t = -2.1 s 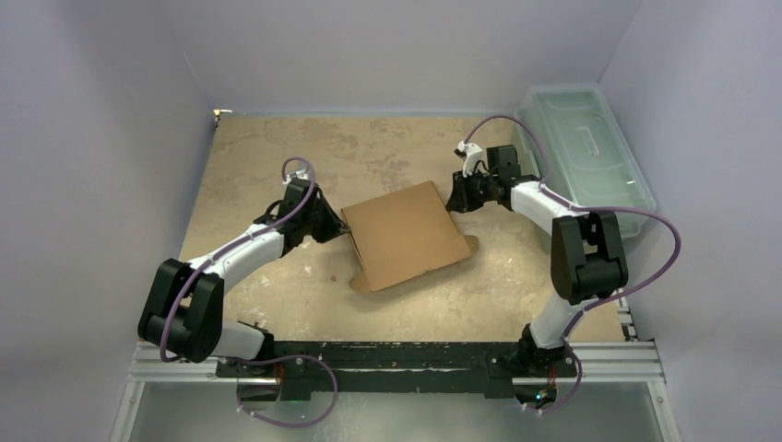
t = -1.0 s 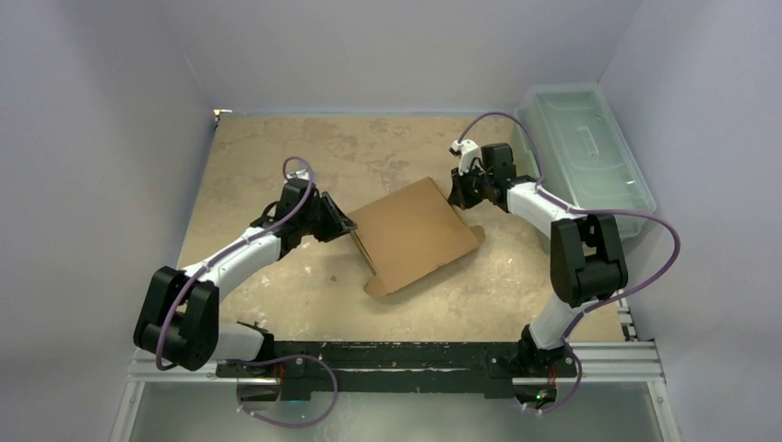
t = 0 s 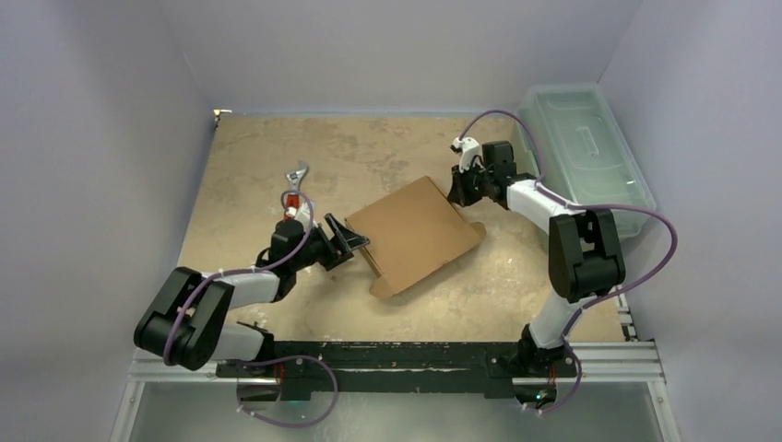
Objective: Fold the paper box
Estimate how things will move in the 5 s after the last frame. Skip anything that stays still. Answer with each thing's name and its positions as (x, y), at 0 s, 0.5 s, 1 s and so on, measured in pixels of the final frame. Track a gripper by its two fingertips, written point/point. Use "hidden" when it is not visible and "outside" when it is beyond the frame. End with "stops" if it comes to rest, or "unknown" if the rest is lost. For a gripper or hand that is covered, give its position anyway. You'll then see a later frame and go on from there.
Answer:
brown cardboard box: (413, 236) (415, 233) (417, 232) (415, 233) (415, 232) (412, 220) (410, 211) (411, 208) (410, 208) (407, 203) (396, 188)
robot's left gripper: (353, 252)/(368, 240) (354, 255)/(368, 242) (365, 253)/(376, 239) (373, 250)/(377, 239) (373, 251)/(376, 238) (373, 231)/(379, 216) (372, 229)/(378, 212) (373, 228)/(377, 209) (372, 228)/(375, 210) (369, 225)/(372, 203) (344, 205)/(356, 185)
robot's right gripper: (449, 198)/(449, 198) (453, 194)/(453, 194) (453, 194)/(453, 194) (453, 194)/(453, 194) (452, 195)/(464, 185) (449, 255)/(446, 216) (436, 256)/(431, 219) (428, 241)/(430, 208) (423, 232)/(427, 209) (422, 230)/(426, 210) (415, 214)/(421, 193)

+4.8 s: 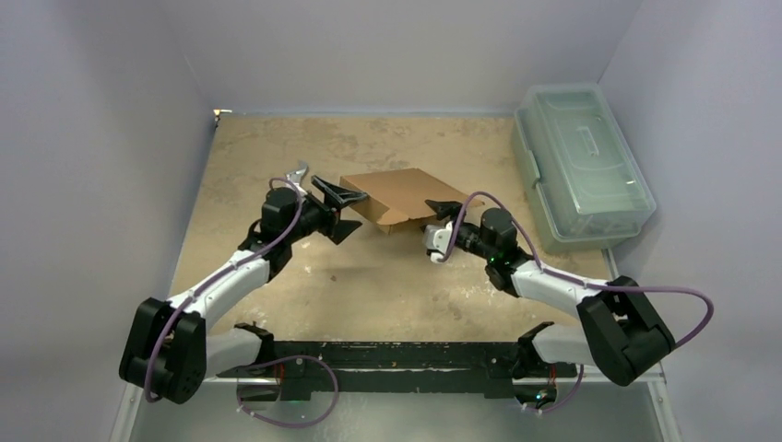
brown cardboard box: (404, 199) (387, 176) (390, 192) (395, 211) (395, 221) (398, 227) (401, 227) (401, 227) (400, 226) (398, 221) (397, 219)
robot's left gripper: (360, 220)/(366, 195) (317, 170)/(338, 162) (309, 199)/(334, 194) (310, 214)/(335, 209) (326, 239)/(349, 230) (333, 243)/(356, 233) (333, 232)/(356, 224) (342, 232)/(345, 231) (353, 214)/(355, 213) (353, 181)/(356, 180) (304, 168)/(330, 161)
robot's right gripper: (419, 223)/(424, 202) (413, 200)/(421, 178) (412, 184)/(421, 171) (410, 199)/(416, 201) (413, 206)/(418, 213) (415, 210)/(428, 217) (430, 198)/(450, 192) (446, 210)/(446, 210) (431, 234)/(431, 234) (426, 230)/(427, 229) (440, 274)/(438, 241)

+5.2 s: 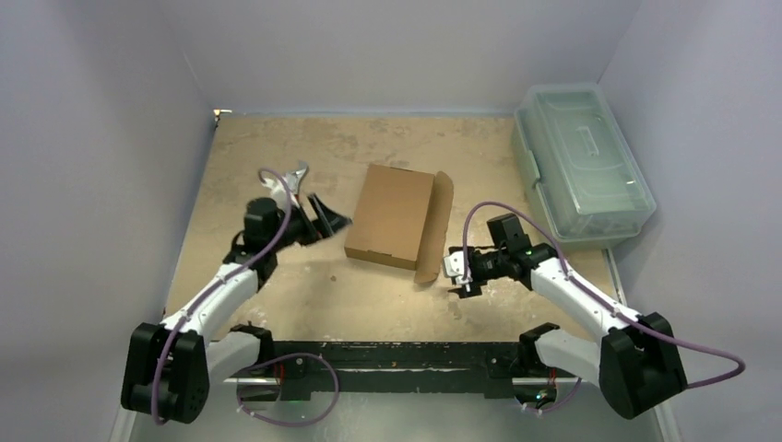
robot's left gripper: (330, 225)/(350, 219) (332, 241)/(355, 236) (329, 240)/(353, 235) (330, 240)/(354, 235) (330, 235)/(356, 232) (335, 230)/(360, 227) (335, 235)/(360, 231) (337, 232)/(360, 229) (339, 232)/(360, 229) stops
robot's right gripper: (446, 290)/(441, 265) (428, 286)/(423, 273) (422, 283)/(420, 277) (422, 269)/(422, 267) (426, 262)/(426, 262) (426, 258)/(426, 258) (427, 257)/(427, 257) (427, 254)/(427, 254) (427, 253)/(427, 253) (425, 252)/(425, 252) (419, 252)/(419, 252)

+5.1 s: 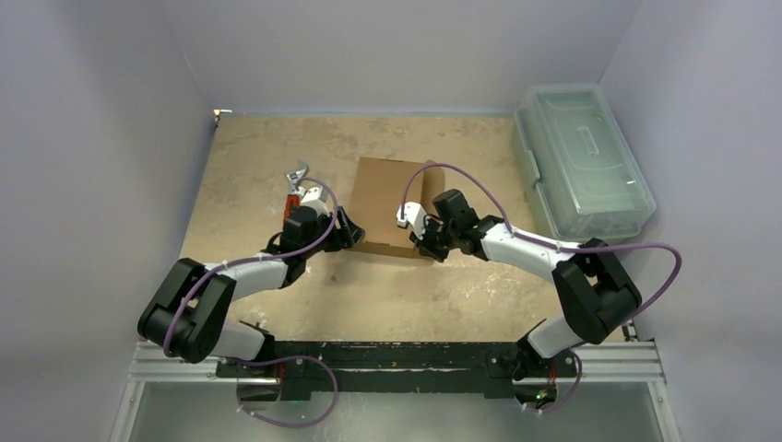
brown cardboard box: (393, 209) (395, 208) (395, 208) (393, 208) (394, 207) (395, 208) (391, 216) (386, 225) (386, 225) (388, 224) (394, 216)
robot's left gripper: (345, 233)/(363, 231) (347, 231)/(363, 230) (340, 231)/(363, 228) (339, 224)/(341, 223) (347, 266)/(348, 265) (346, 236)/(347, 236) (335, 205)/(336, 204) (307, 180)/(311, 178) (352, 249)/(357, 247) (364, 245)/(368, 242) (369, 230)/(375, 227)
robot's right gripper: (419, 253)/(419, 252) (414, 251)/(414, 251) (420, 254)/(425, 234) (440, 170)/(441, 169) (428, 149)/(429, 149) (426, 163)/(426, 163) (440, 214)/(440, 214) (446, 238)/(449, 232) (432, 202)/(444, 184) (421, 175)/(435, 168) (429, 196)/(437, 193)

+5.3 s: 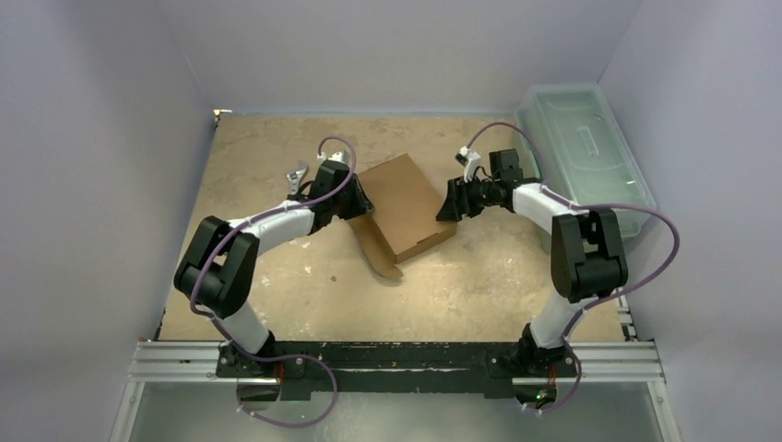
robot's left gripper: (367, 209)/(373, 207) (375, 218)/(394, 227) (369, 269)/(391, 292) (363, 261)/(383, 282) (379, 263)/(392, 283) (388, 264)/(393, 272) (389, 264)/(392, 268) (395, 264)/(399, 269) stops
robot's right gripper: (436, 217)/(448, 212) (449, 215)/(460, 192) (452, 244)/(457, 212) stops

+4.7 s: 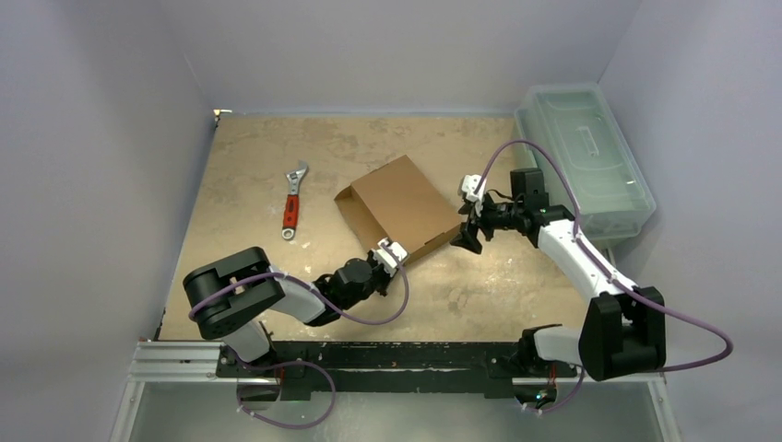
brown cardboard box: (398, 211) (398, 211) (398, 210) (397, 208) (397, 206) (397, 205) (397, 206) (398, 205) (407, 192) stops
robot's left gripper: (400, 263)/(401, 264) (400, 264)/(401, 264) (405, 259)/(406, 260) (408, 257)/(408, 258) (412, 253)/(412, 254) (408, 245)/(420, 254) (374, 265)/(381, 265) (395, 275)/(396, 275) (409, 240)/(410, 240) (384, 250)/(387, 250) (334, 219)/(334, 218)
robot's right gripper: (450, 241)/(457, 213) (448, 238)/(458, 213) (440, 220)/(457, 207) (438, 210)/(457, 207) (443, 207)/(456, 204) (444, 205)/(456, 202) stops

